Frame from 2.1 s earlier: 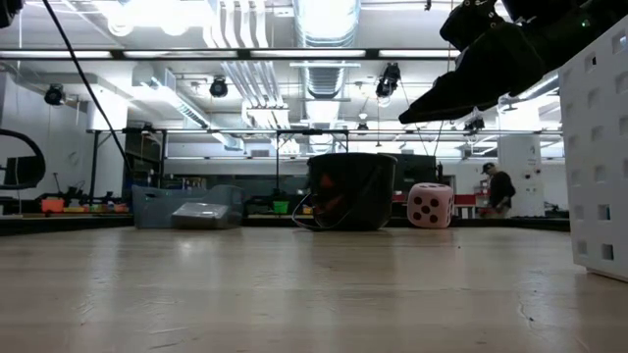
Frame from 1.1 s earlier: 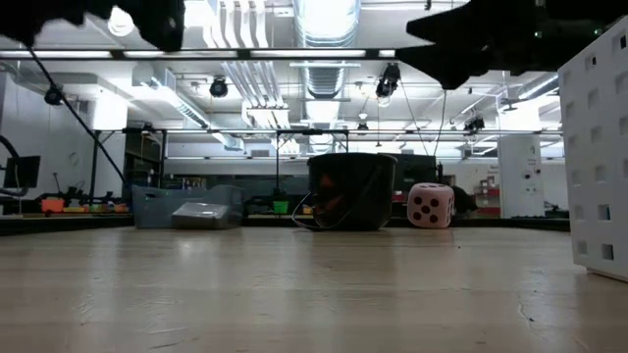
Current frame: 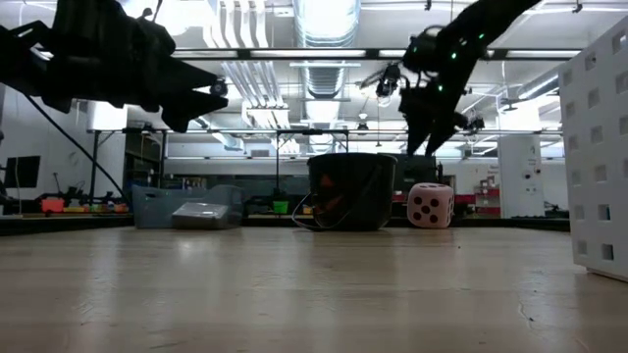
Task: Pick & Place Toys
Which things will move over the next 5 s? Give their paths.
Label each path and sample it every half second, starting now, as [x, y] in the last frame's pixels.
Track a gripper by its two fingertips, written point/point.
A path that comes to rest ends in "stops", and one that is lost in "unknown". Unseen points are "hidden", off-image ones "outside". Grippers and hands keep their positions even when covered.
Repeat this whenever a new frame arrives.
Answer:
pink plush die: [430, 206] [430, 206] [429, 205] [428, 203] [432, 192] [430, 169] [371, 95] [317, 42] [290, 22] stops
robot's left gripper: [228, 102]/[217, 81] [228, 104]/[217, 84] [228, 104]/[217, 83] [228, 104]/[217, 83] [228, 105]/[217, 83] [228, 105]/[217, 83] [225, 106]/[209, 82] [216, 118]/[194, 95] [214, 121]/[196, 92] [221, 71]/[172, 30] [277, 66]/[248, 30]
robot's right gripper: [407, 153]/[425, 155] [417, 178]/[433, 180] [421, 192]/[434, 194] [427, 191]/[431, 191] [435, 181]/[435, 181] [430, 147]/[430, 147] [407, 97]/[407, 98] outside outside outside [306, 2]/[306, 3]

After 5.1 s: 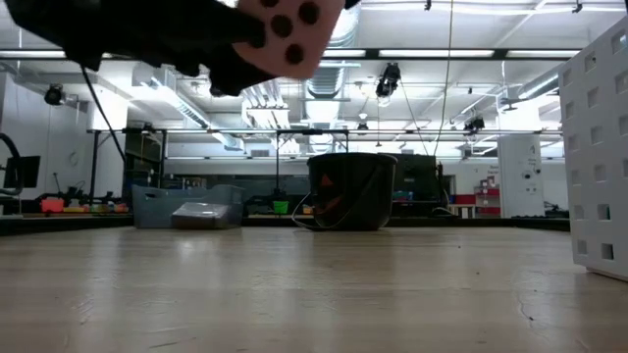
pink plush die: [287, 22] [308, 31] [310, 29] [273, 13] [147, 8] hidden hidden hidden hidden [128, 191] [161, 195]
clear plastic bin: hidden hidden hidden hidden hidden hidden hidden hidden [14, 100] [25, 135] [24, 142]
robot's left gripper: [291, 65]/[264, 28] [305, 73]/[297, 59] [302, 67]/[296, 59] [290, 57]/[280, 49] [76, 14]/outside outside outside outside outside outside outside
robot's right gripper: outside outside outside outside outside outside outside outside outside outside outside/[282, 10]

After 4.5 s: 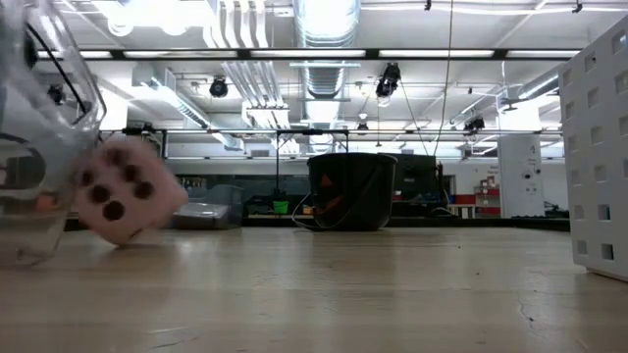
pink plush die: [128, 191] [161, 195] [194, 199] [228, 203] [205, 204] [187, 204] [187, 204] [194, 192] [205, 172] hidden hidden
clear plastic bin: [25, 135] [24, 142] [23, 150] [22, 157] stops
robot's left gripper: outside outside [64, 49]/[39, 39] [98, 43]/[82, 36] [147, 76]/[141, 74] [149, 80]/[143, 79] [152, 81]/[148, 81] stops
robot's right gripper: outside outside/[282, 10] [337, 112]/[324, 123] [328, 90]/[309, 111] [277, 133]/[268, 132] [231, 166]/[229, 150] [207, 164]/[209, 147] [201, 189]/[205, 171] [223, 173]/[223, 173] [233, 46]/[233, 46] outside

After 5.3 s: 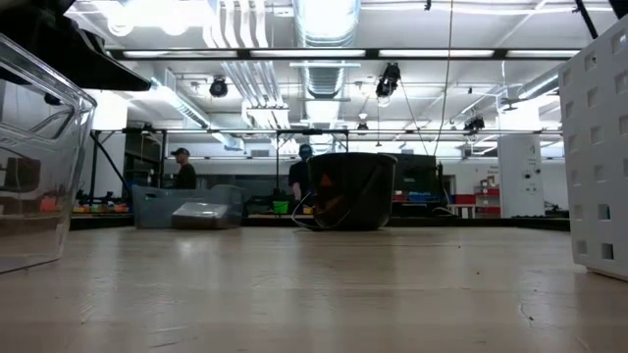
robot's left gripper: [151, 83]/[148, 83] [151, 83]/[148, 84] [151, 83]/[148, 84] [154, 55]/[149, 52] outside [83, 12]/outside [119, 61]/[99, 50] [132, 66]/[114, 55] [128, 81]/[109, 73] [150, 91]/[136, 83] [151, 92]/[138, 83]
robot's right gripper: outside outside outside outside outside outside outside [503, 19]/[473, 39] [501, 89]/[479, 101] [491, 95]/[478, 104] [486, 94]/[476, 101]

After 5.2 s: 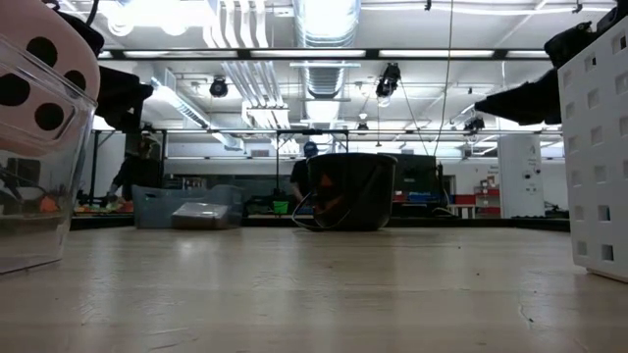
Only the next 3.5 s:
robot's right gripper: [486, 102]/[476, 109] [484, 112]/[474, 117] stops

